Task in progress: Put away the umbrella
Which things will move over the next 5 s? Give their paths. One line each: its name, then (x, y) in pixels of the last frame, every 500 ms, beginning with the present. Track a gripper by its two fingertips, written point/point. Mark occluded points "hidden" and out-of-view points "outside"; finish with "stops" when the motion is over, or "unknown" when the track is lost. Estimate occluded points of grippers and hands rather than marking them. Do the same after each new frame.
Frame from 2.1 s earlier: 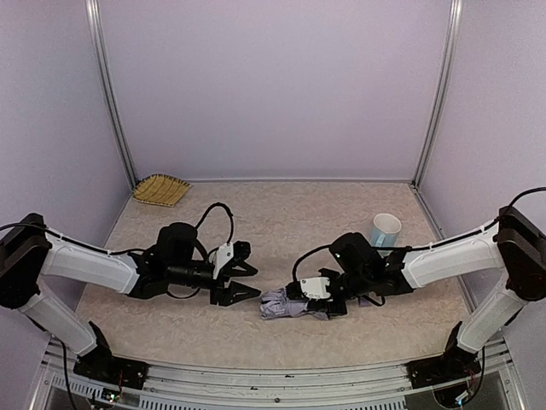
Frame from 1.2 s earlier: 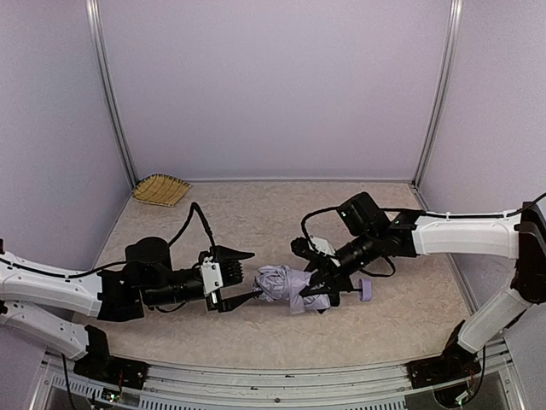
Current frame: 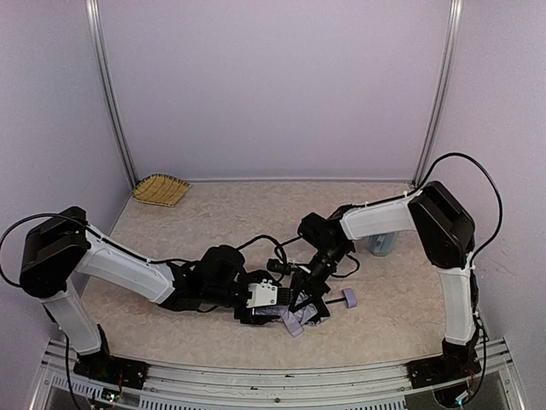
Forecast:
lavender folding umbrella: (292, 310) (292, 303) (293, 290) (293, 290) (293, 290) (293, 290) (292, 290) (294, 288) (295, 272) (291, 251) (286, 233)
robot's left gripper: (280, 286)/(278, 317) (281, 294)/(281, 308) (281, 285)/(284, 296) (281, 285)/(284, 295) (281, 286)/(284, 295) (277, 283)/(281, 306) (272, 289)/(277, 312) (271, 299)/(275, 308) (275, 284)/(278, 288) (272, 258)/(274, 260) (267, 250)/(269, 251)
robot's right gripper: (291, 310)/(289, 306) (291, 302)/(290, 295) (308, 260)/(317, 242) (301, 288)/(306, 285) (292, 301)/(294, 299) (299, 299)/(299, 299) (299, 299)/(299, 299) (303, 300)/(303, 299) (295, 280)/(295, 280) (291, 266)/(291, 265) (291, 249)/(291, 249)

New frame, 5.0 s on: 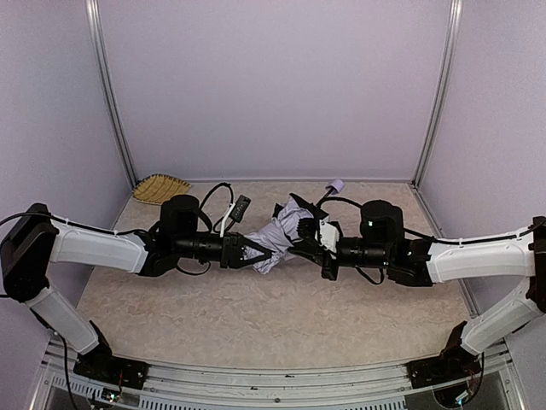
lavender folding umbrella: (286, 232) (295, 226) (301, 213) (304, 205) (304, 201) (304, 198) (300, 198) (301, 197) (308, 202) (301, 212) (258, 199)
robot's left gripper: (267, 250)/(269, 251) (278, 249)/(279, 251) (285, 237)/(286, 238) (284, 230)/(284, 233) (281, 219)/(282, 223) (284, 223)/(284, 228) (272, 217)/(275, 222) (274, 219)/(275, 223) (288, 225)/(287, 229) (287, 245)/(286, 250) (244, 229)/(247, 229)
robot's right gripper: (291, 249)/(291, 249) (298, 248)/(298, 247) (300, 237)/(302, 232) (302, 251)/(305, 242) (310, 260)/(315, 232) (305, 233)/(305, 230) (314, 235)/(314, 234) (305, 235)/(305, 234) (299, 221)/(300, 217) (317, 216)/(322, 195) (346, 214)/(370, 170)

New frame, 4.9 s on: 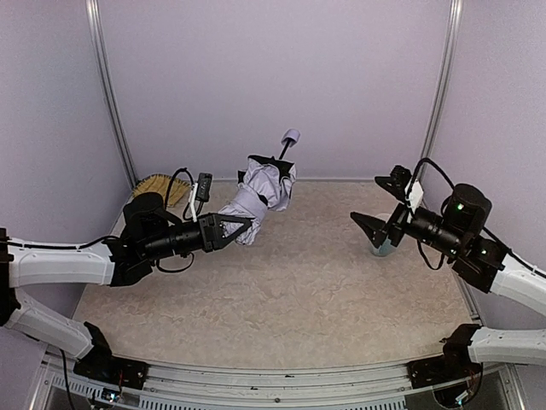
lavender folding umbrella: (260, 194) (251, 218) (254, 227) (260, 225) (269, 199) (278, 172) (277, 232) (284, 227) (280, 261) (274, 280) (275, 280)
robot's left gripper: (246, 222)/(249, 222) (233, 243)/(237, 242) (237, 253)/(241, 253) (239, 256)/(249, 256) (176, 178)/(196, 184) (166, 179)/(194, 184) (169, 183)/(196, 188) (170, 189)/(197, 195) (169, 195)/(197, 202) (172, 199)/(200, 206) (174, 200)/(201, 208)
robot's right gripper: (351, 215)/(375, 180) (276, 243)/(268, 199) (252, 250)/(235, 221) (242, 237)/(238, 228) (255, 235)/(259, 222) (257, 171)/(262, 160) (268, 274)/(273, 266) (260, 229)/(265, 220) (271, 274)/(274, 265) (270, 289)/(277, 267) (287, 212)/(298, 188)

